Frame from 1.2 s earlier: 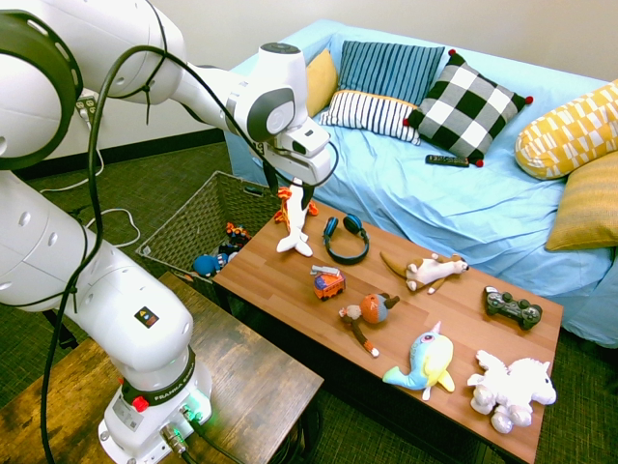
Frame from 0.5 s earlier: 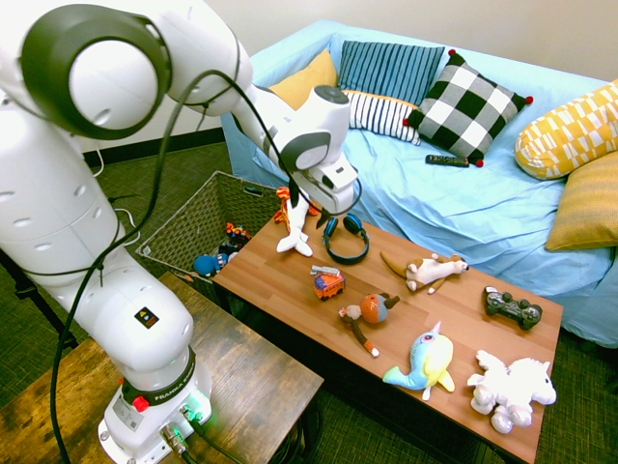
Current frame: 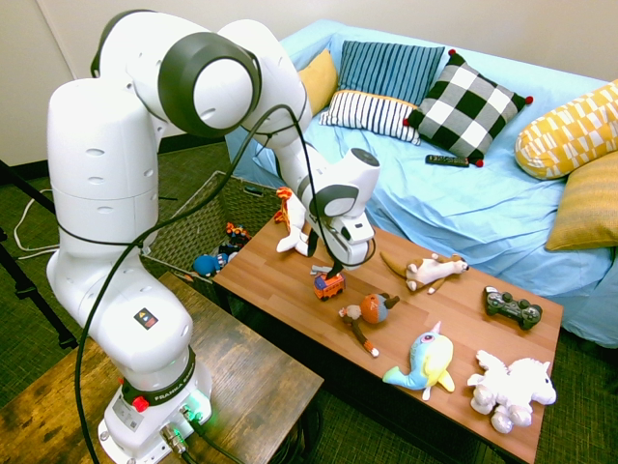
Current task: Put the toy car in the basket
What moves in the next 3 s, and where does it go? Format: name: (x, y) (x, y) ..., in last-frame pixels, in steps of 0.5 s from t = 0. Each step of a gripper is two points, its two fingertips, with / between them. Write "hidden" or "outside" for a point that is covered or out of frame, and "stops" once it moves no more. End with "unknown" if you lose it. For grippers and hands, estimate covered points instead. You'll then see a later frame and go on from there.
orange toy truck: (328, 283) (328, 283) (327, 283) (326, 282) (328, 275) (273, 245) (198, 205)
gripper: (328, 276)/(312, 254) (348, 285)/(333, 265) (344, 283)/(328, 264) (343, 283)/(329, 267) (344, 278)/(334, 267) (295, 218)/(284, 210) (198, 187)/(188, 184)

